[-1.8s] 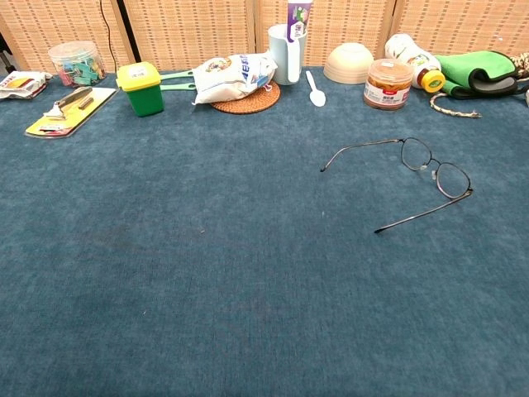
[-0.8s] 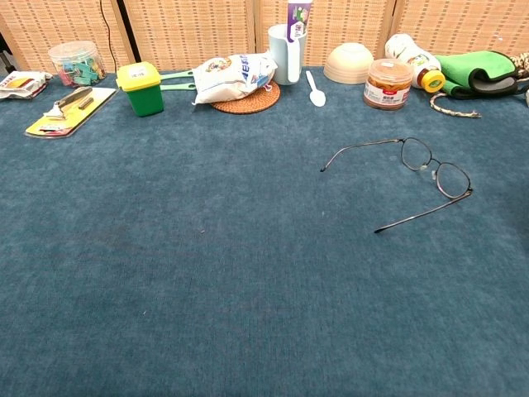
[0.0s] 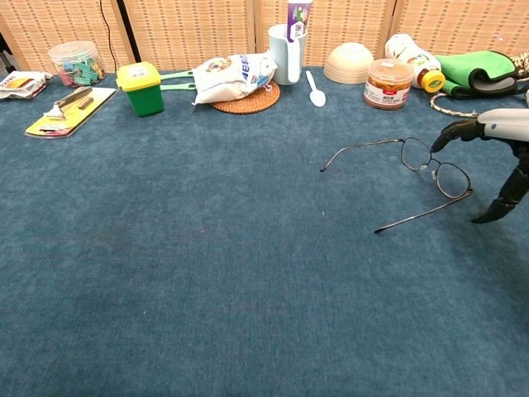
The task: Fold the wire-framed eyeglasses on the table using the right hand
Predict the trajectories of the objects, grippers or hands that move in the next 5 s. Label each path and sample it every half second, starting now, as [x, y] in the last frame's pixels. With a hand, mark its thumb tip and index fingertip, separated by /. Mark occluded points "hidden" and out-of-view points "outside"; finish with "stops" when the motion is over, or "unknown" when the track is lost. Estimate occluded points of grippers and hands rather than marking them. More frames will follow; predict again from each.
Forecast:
wire-framed eyeglasses: [411, 176] [411, 176] [411, 176] [410, 176] [407, 176] [397, 177] [392, 170] [400, 161] [399, 158] [409, 169] [408, 167]
right robot hand: [473, 221]/[432, 151] [461, 217]/[430, 156] [471, 216]/[444, 155] [463, 221]/[437, 163] [448, 219]/[424, 166] [431, 213]/[414, 172] [420, 208]/[414, 179] [418, 203]/[424, 178] [427, 198]/[427, 173] [432, 200]/[424, 169] [431, 196]/[422, 161]

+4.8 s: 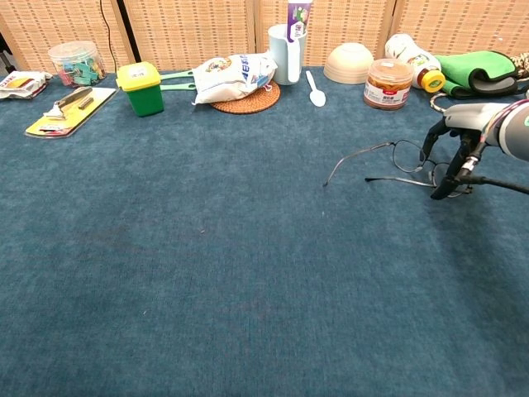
wire-framed eyeglasses: [409, 168] [407, 166] [408, 161] [414, 165] [416, 163] [414, 154] stops
right robot hand: [432, 197]/[422, 160] [428, 195]/[422, 162] [430, 183]/[427, 165] [429, 177]/[432, 164] [432, 179]/[429, 162] [441, 183]/[427, 151] [435, 142]/[418, 98] [412, 107]/[393, 53] [373, 108]/[353, 66] [371, 121]/[351, 90] [391, 130]/[372, 104]

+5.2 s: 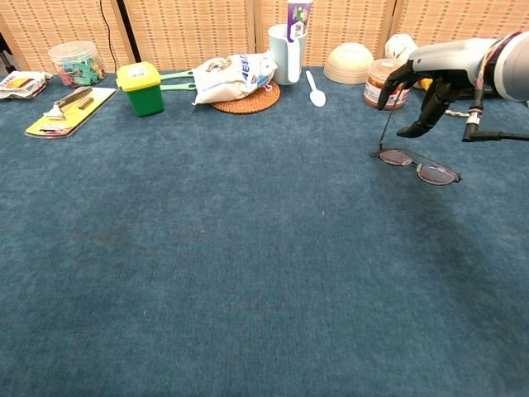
wire-framed eyeglasses: [415, 150] [414, 162] [415, 164] [417, 168] stops
right robot hand: [398, 133]/[379, 108] [422, 151]/[403, 127] [451, 173]/[431, 146] [461, 201]/[440, 174] [467, 206]/[445, 176] [448, 172]/[430, 133] [394, 124]/[388, 75] [371, 128]/[371, 83] [378, 145]/[382, 103] [386, 157]/[393, 115] [388, 146]/[390, 110]

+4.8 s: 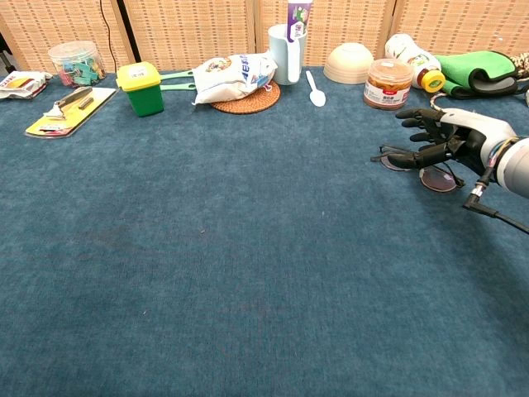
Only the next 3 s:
right robot hand: [388, 157]/[396, 116] [388, 130]/[382, 101] [379, 122]/[386, 110] [396, 120]/[395, 114] [396, 125]/[398, 119] [405, 108]/[412, 91] [460, 123]/[439, 92]

